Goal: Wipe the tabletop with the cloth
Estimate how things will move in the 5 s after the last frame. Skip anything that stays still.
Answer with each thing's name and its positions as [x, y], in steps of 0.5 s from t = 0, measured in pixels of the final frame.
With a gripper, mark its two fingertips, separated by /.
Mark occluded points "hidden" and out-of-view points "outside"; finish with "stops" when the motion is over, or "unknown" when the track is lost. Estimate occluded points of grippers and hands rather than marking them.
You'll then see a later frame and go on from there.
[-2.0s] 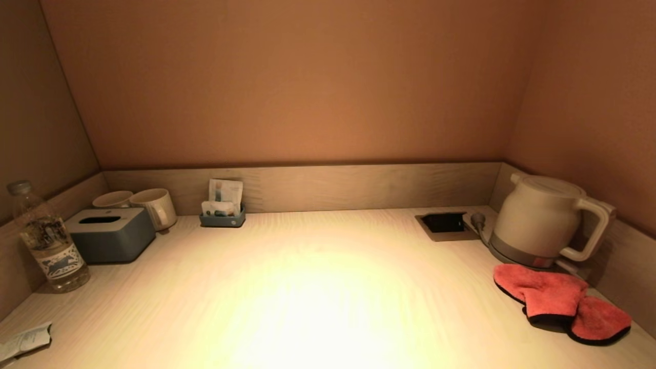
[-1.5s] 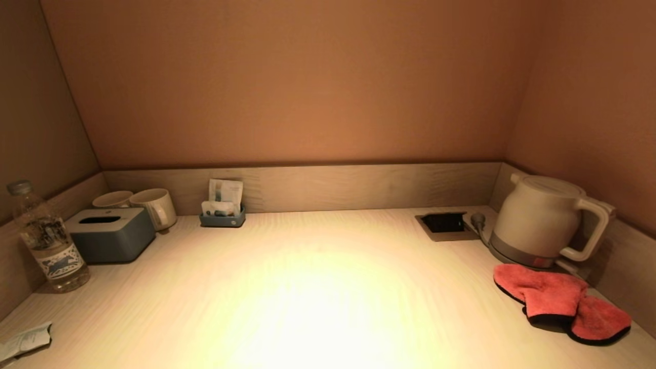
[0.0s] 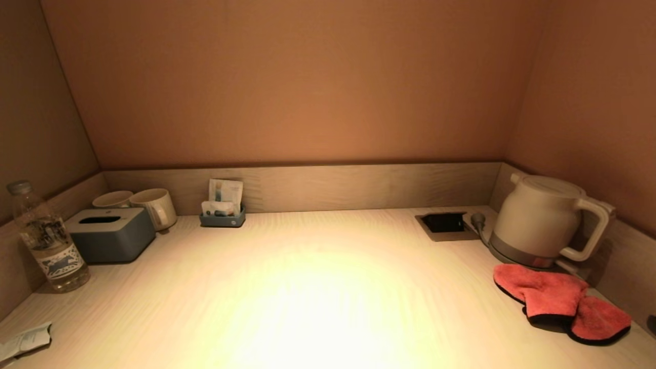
red cloth with black trim: [560, 300] [560, 300] [560, 300] [560, 300] [560, 300] [560, 300] [560, 300] [558, 301] [549, 293] [523, 267] [476, 251]
robot's right gripper: [642, 313]/[642, 313] [596, 250]/[597, 250] [585, 267]/[586, 267] [570, 278]/[571, 278] [545, 276]/[573, 281] [530, 280]/[578, 289] [520, 283]/[573, 295] [527, 286]/[557, 294] [536, 283]/[542, 285] [513, 251]/[519, 252] [468, 239]/[473, 238]

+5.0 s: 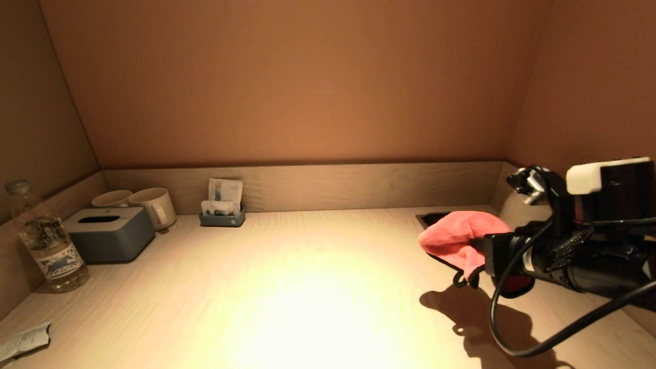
red cloth with black trim: [476, 251] [433, 257] [400, 267] [386, 284] [368, 286] [356, 286] [353, 285] [347, 275] [338, 277] [324, 278] [313, 289]
robot's right gripper: [468, 239]/[473, 238] [415, 247]/[421, 245] [389, 247]/[394, 245] [373, 280]/[378, 277] [351, 271]/[357, 267] [342, 276]/[347, 272] [340, 275]/[345, 271] [336, 264]/[341, 260] [327, 267]/[332, 263] [313, 268]/[318, 265] [303, 278]/[308, 274]

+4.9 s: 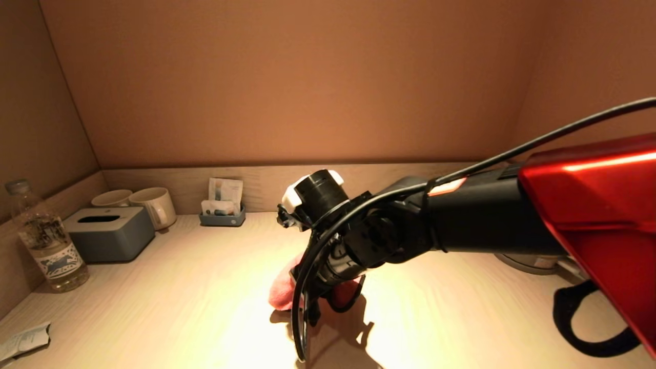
red cloth with black trim: [314, 286] [313, 304] [306, 323] [286, 354] [306, 330] [320, 314] [303, 331] [287, 347] [297, 331] [311, 316] [316, 344]
robot's right gripper: [304, 276]/[309, 273] [304, 296]/[309, 293] [301, 313]/[305, 309] [266, 347]/[272, 341] [291, 297]/[296, 294] [318, 312]/[323, 309] [298, 347]/[303, 342] [274, 339]/[280, 335] [286, 316]/[291, 313] [306, 307]/[311, 304] [319, 343]/[324, 339]

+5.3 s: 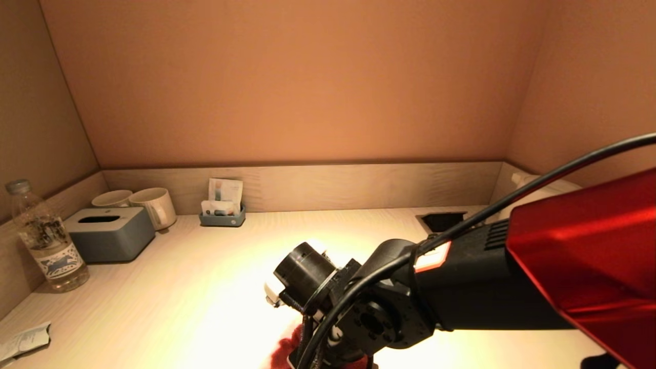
red cloth with black trim: [319, 359] [292, 361] [301, 329] [322, 314] [341, 321] [367, 314] [420, 290] [483, 280] [520, 273] [532, 273] [539, 278]
robot's right gripper: [304, 362]/[309, 356] [276, 355]/[282, 349] [290, 329]/[295, 325] [325, 311]/[330, 308] [333, 319]/[338, 316] [348, 312]/[353, 309] [409, 277]/[414, 276] [472, 266]/[477, 266] [513, 260]/[518, 260] [520, 264]/[525, 265] [527, 266]/[533, 266]

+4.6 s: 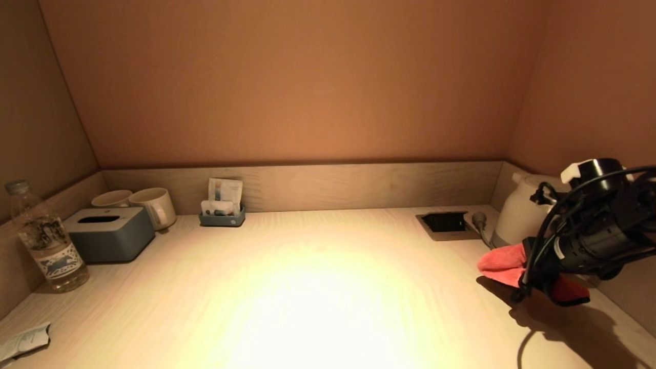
red cloth with black trim: [533, 274] [540, 279] [543, 281] [541, 290] [539, 298] stops
robot's right gripper: [520, 262]/[526, 263] [529, 266]/[535, 267] [533, 269]/[538, 269] [533, 269]/[538, 270] [521, 267]/[550, 270] [515, 264]/[561, 269] [532, 252]/[561, 255] [576, 237]/[576, 237] outside outside outside

